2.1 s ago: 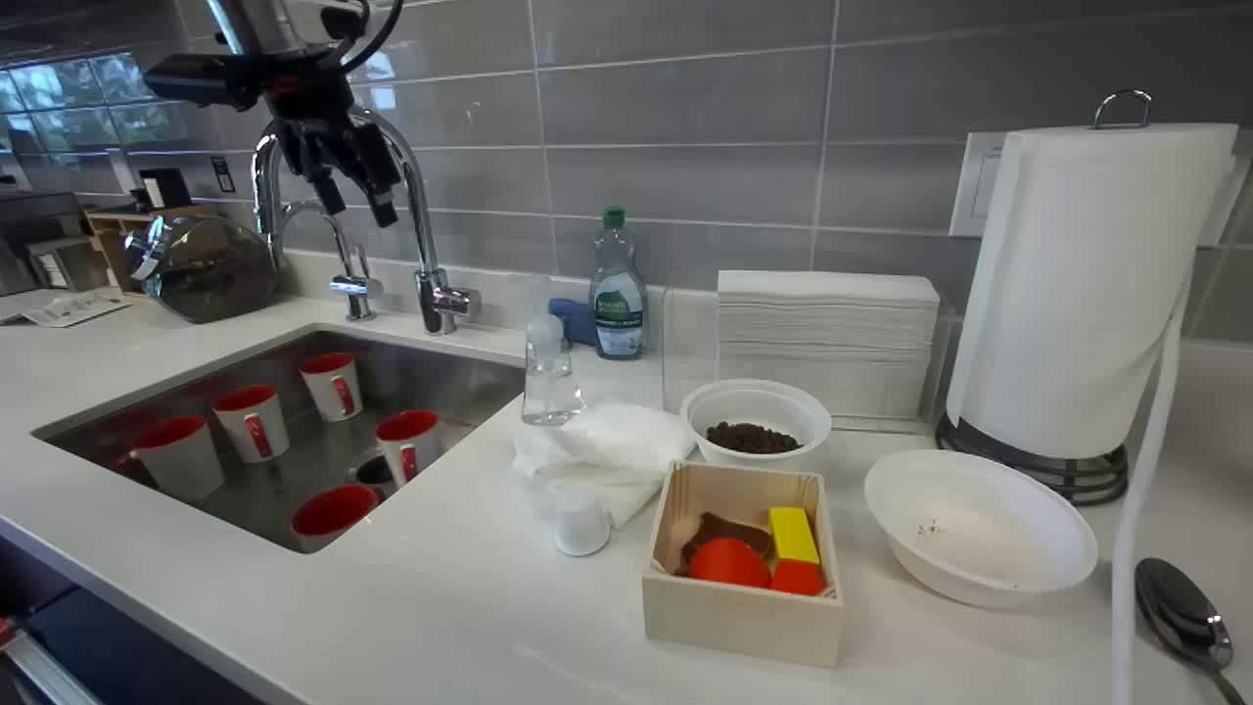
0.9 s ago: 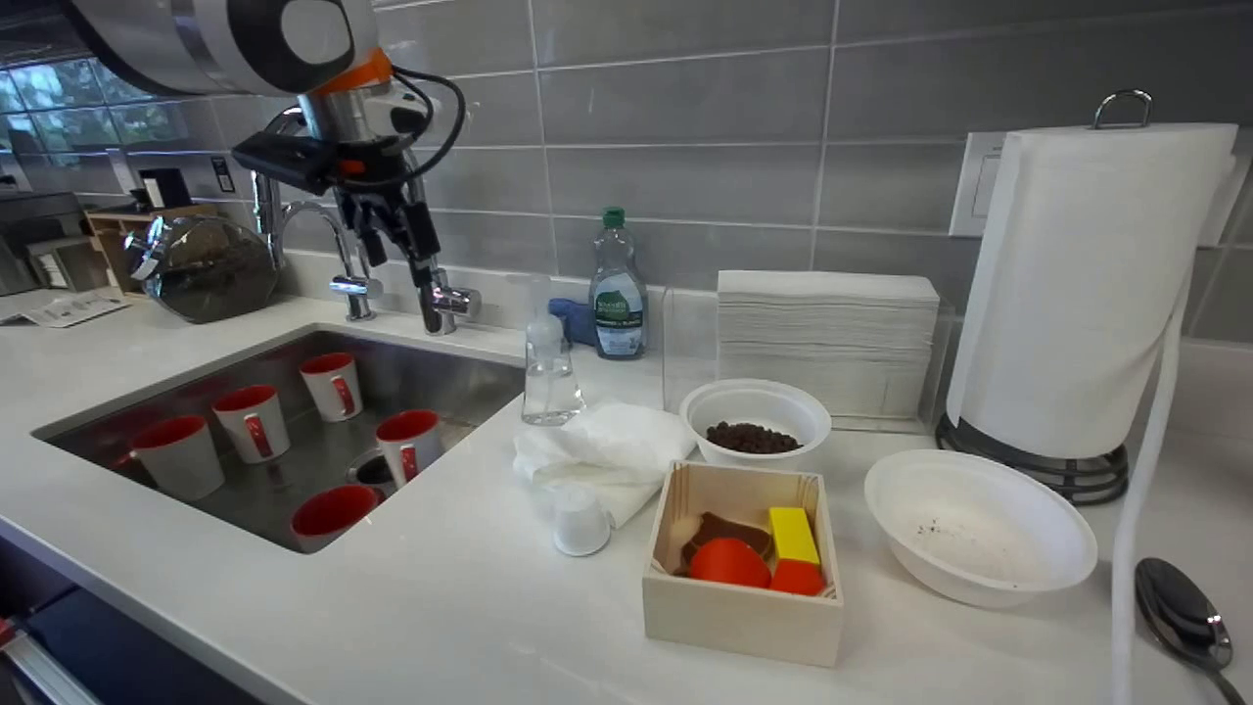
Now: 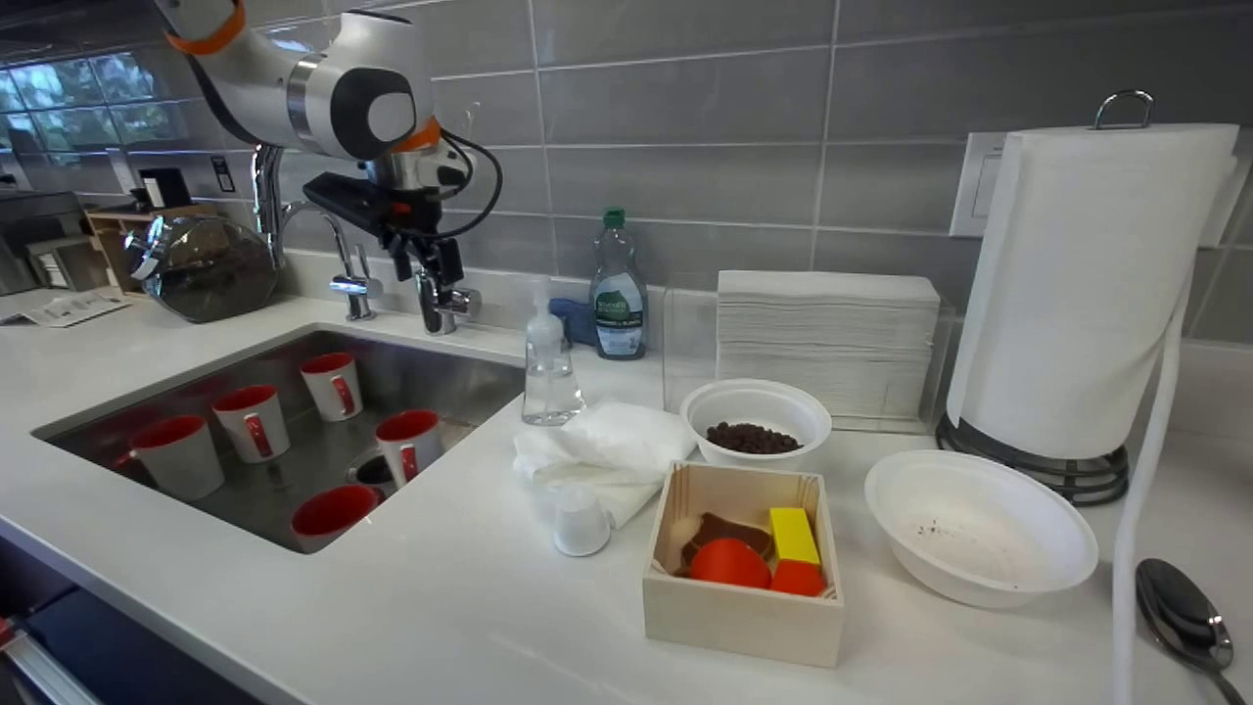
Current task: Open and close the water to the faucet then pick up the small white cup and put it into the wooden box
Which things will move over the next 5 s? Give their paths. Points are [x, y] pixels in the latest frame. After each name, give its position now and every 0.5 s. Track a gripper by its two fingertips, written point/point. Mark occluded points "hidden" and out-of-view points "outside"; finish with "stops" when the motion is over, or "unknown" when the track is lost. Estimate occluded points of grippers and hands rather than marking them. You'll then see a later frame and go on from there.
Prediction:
gripper: [445, 301]/[407, 280] [465, 311]/[427, 292] [485, 314]/[447, 297] [494, 314]/[455, 298] [504, 313]/[467, 298] [511, 312]/[474, 297] [531, 307]/[495, 293] [541, 324]/[507, 310] [518, 329]/[486, 312] [496, 330]/[466, 309] [488, 327]/[457, 307]

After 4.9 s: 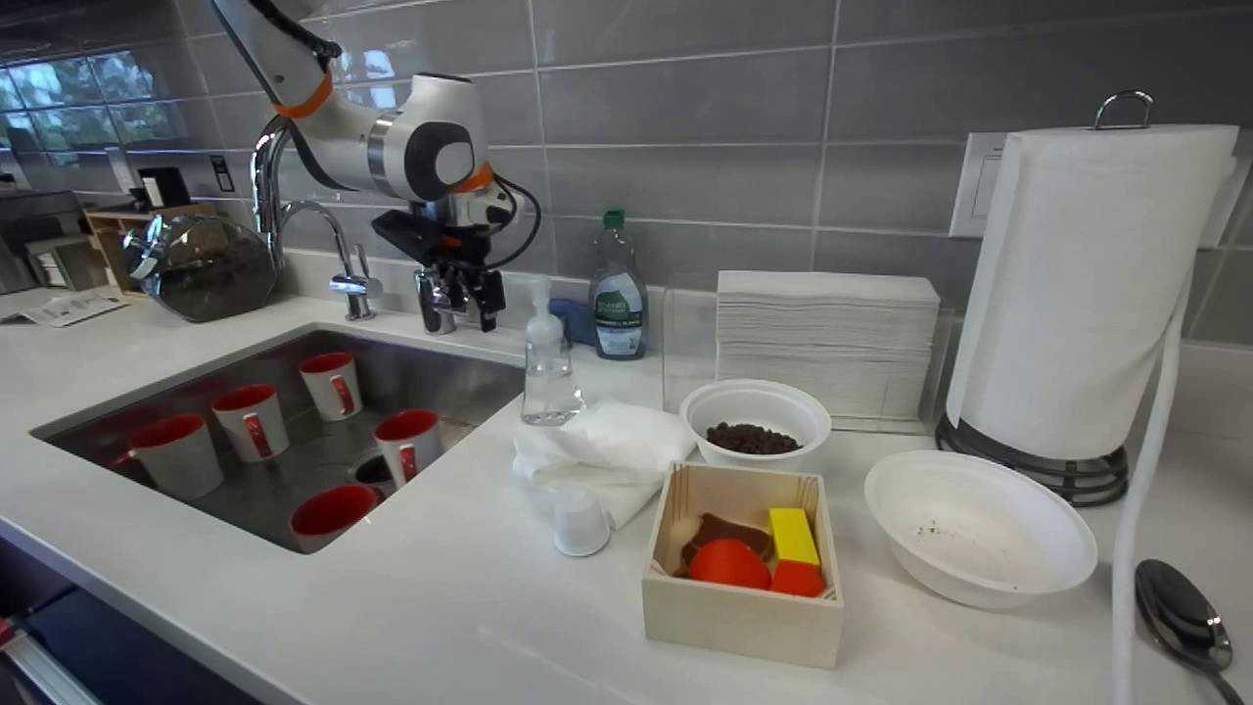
small white cup: [580, 523] [580, 523] [580, 523] [580, 523] [580, 523] [580, 523] [580, 524] [581, 528] [582, 529] [602, 495] [652, 445]
gripper: [489, 328]/[458, 307] [470, 282]/[435, 268] [494, 206]/[463, 198] [550, 264]/[532, 253] [535, 414]/[534, 381] [580, 456]/[574, 411] [585, 511]/[578, 461] [586, 538]/[580, 487] [589, 524]/[587, 505] [607, 494]/[604, 476] [664, 433]/[662, 414]

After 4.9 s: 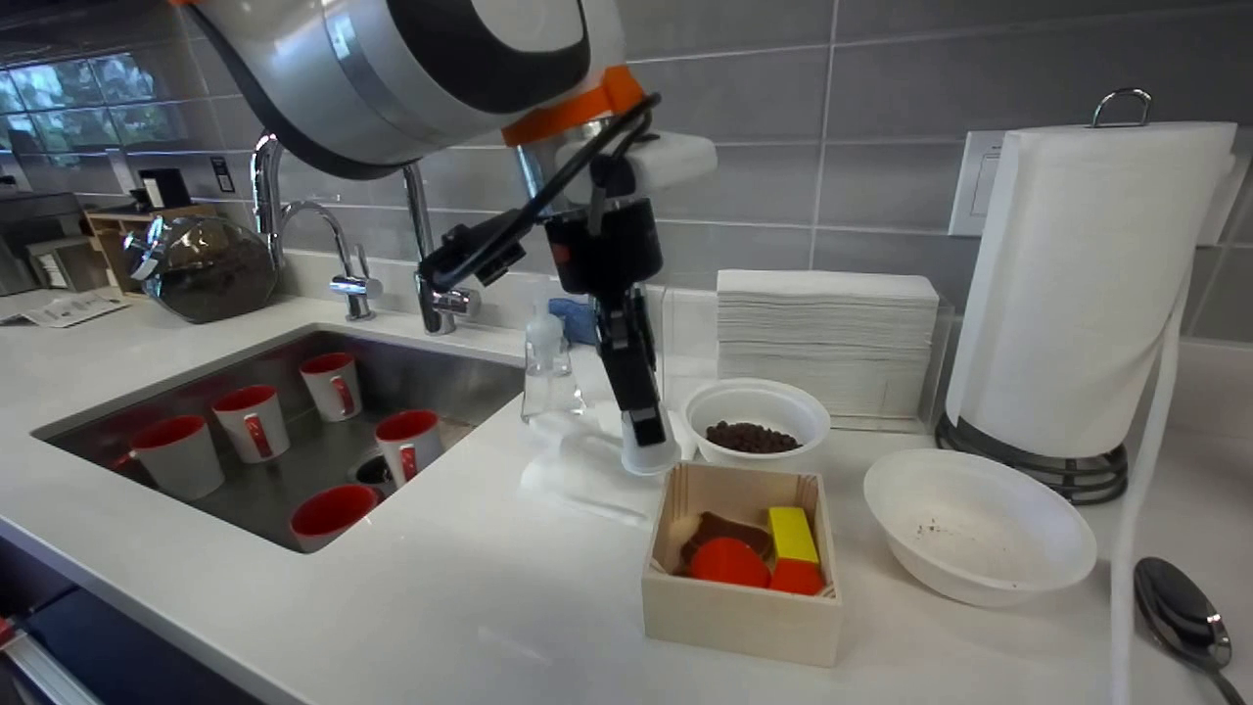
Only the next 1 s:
small white cup: [648, 441] [675, 470] [701, 499]
gripper: [655, 439]/[653, 420] [713, 436]/[710, 416] [709, 501]/[709, 476]

